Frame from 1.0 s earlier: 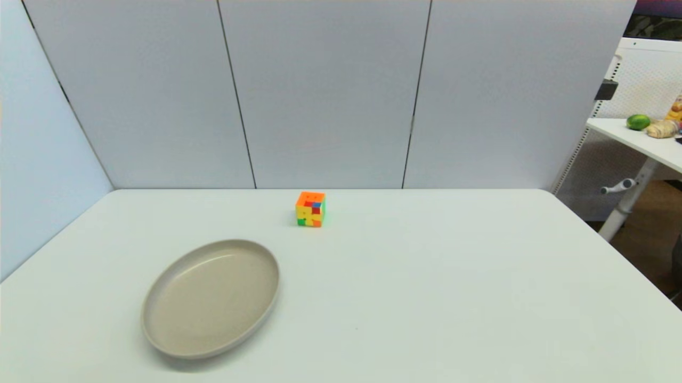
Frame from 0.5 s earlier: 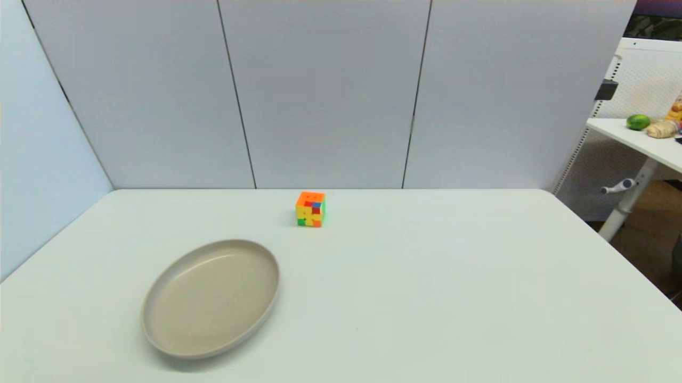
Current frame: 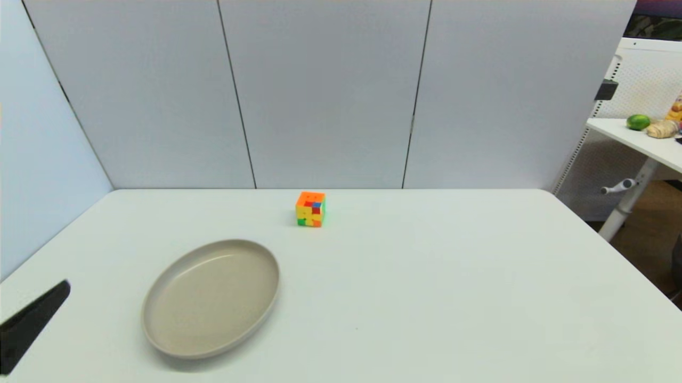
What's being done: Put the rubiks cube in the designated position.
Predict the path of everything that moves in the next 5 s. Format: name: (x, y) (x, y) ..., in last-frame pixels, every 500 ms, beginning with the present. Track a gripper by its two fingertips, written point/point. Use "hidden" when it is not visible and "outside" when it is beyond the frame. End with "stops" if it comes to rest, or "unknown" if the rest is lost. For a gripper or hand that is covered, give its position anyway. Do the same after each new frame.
multicolored Rubik's cube: (310, 210) (310, 210) (310, 210) (310, 210) (310, 210) (310, 210) (310, 210) (310, 210) (310, 201) (291, 180) (210, 190)
robot's left gripper: outside/(51, 308) (175, 143)/(227, 171) (274, 154)/(308, 177) (294, 181)/(332, 194) (300, 183)/(338, 195) (300, 185)/(336, 197) (298, 195)/(334, 207) (306, 201)/(327, 208) (304, 198)/(324, 204) (290, 171)/(312, 176) (191, 175)/(221, 178)

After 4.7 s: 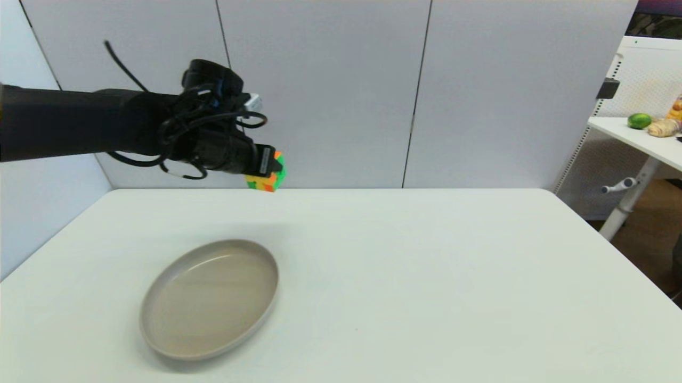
multicolored Rubik's cube: (265, 170) (163, 207) (130, 244) (129, 261) (132, 276) stops
robot's left gripper: (253, 164)/(278, 168) (146, 201)/(179, 202) (106, 244)/(143, 241) (112, 258)/(146, 254) (103, 271)/(151, 265) (70, 236)/(133, 231) outside/(69, 299) outside outside stops

